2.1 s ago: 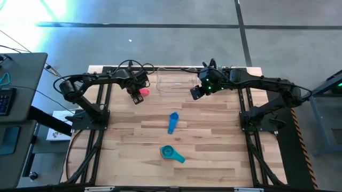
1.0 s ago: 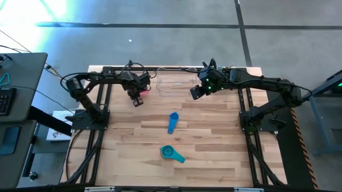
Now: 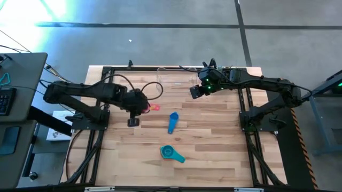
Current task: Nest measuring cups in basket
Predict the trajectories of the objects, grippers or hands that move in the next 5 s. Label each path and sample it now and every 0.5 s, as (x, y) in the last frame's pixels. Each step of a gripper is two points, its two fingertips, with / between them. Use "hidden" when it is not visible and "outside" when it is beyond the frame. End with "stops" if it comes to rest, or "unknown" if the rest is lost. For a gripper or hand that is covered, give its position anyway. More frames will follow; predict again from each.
pink measuring cup: (150, 107) (156, 123) (163, 137) (168, 146) (172, 149) (172, 152) (172, 153) (172, 154) (171, 154) (171, 156) (172, 158)
robot's left gripper: (143, 112)/(143, 112) (149, 124)/(149, 125) (157, 139)/(157, 140) (162, 147)/(162, 148) (166, 151)/(165, 152) (165, 154)/(165, 154) (165, 155)/(165, 155) (165, 155)/(165, 156) stops
robot's right gripper: (192, 92)/(196, 91) (194, 87)/(197, 87) (196, 86)/(199, 87) (199, 88)/(202, 88) (198, 90)/(202, 90) stops

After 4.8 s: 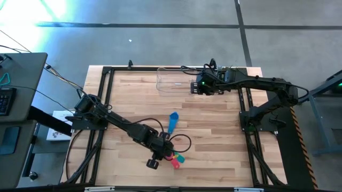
robot's left gripper: (166, 155)/(164, 158) (164, 153)/(163, 157) (168, 166)/(166, 170) (169, 167)/(167, 171) (173, 164)/(171, 168) (174, 163)/(172, 167) (167, 159)/(165, 163) (156, 145)/(154, 149) (144, 125)/(143, 129) (139, 113)/(138, 118) (136, 109)/(135, 113)
robot's right gripper: (198, 91)/(201, 91) (197, 93)/(200, 94) (194, 98)/(198, 98) (194, 101)/(198, 101) (194, 100)/(198, 100) (194, 101)/(198, 101) (191, 114)/(194, 114) (182, 130)/(185, 129) (174, 134)/(174, 131) (162, 148)/(165, 145) (160, 166)/(163, 163)

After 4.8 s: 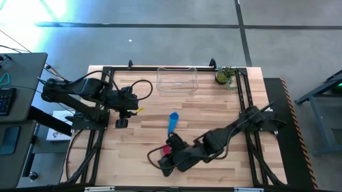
robot's right gripper: (159, 161)/(162, 159) (162, 172)/(166, 170) (169, 176)/(173, 174) (173, 171)/(177, 170) (171, 166)/(175, 165) (171, 167)/(175, 165) (173, 162)/(177, 161) (174, 163)/(178, 162) (171, 165)/(175, 163) (174, 160)/(178, 158) (173, 159)/(177, 157)

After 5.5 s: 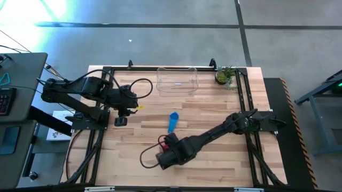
robot's left gripper: (135, 108)/(134, 113) (131, 108)/(131, 112) (129, 107)/(129, 111) (128, 107)/(130, 110) (129, 104)/(130, 108) (129, 101)/(131, 105) (130, 99)/(132, 103) stops
robot's right gripper: (168, 152)/(172, 150) (170, 132)/(173, 129) (179, 110)/(181, 107) (182, 96)/(184, 92) (194, 97)/(196, 94) (195, 104)/(198, 101) (185, 110)/(188, 109) (178, 116)/(182, 116) (177, 118)/(181, 118) stops

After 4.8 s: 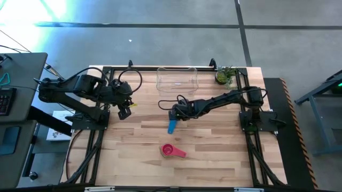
blue measuring cup: (173, 122) (173, 123) (173, 122) (173, 117) (172, 126) (173, 142) (173, 152) stops
robot's right gripper: (176, 116)/(179, 116) (177, 117)/(177, 117) (177, 114)/(177, 114) (172, 107)/(172, 107) (168, 118)/(168, 118) (169, 135)/(169, 135) (167, 145)/(167, 145) (167, 147)/(167, 147) (167, 147)/(167, 147) (166, 148)/(166, 146) (166, 146)/(166, 144)

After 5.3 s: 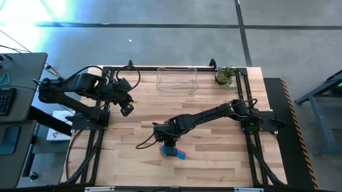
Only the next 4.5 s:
robot's left gripper: (131, 97)/(133, 101) (131, 100)/(133, 104) (131, 101)/(133, 105) (131, 101)/(133, 105) (131, 101)/(133, 105) (131, 101)/(133, 105) (131, 104)/(132, 107) stops
robot's right gripper: (166, 145)/(166, 144) (165, 148)/(165, 147) (173, 164)/(173, 162) (177, 166)/(178, 164) (179, 160)/(180, 158) (175, 160)/(176, 159) (171, 151)/(172, 150) (179, 136)/(180, 134) (178, 127)/(180, 121) (181, 110)/(182, 103)

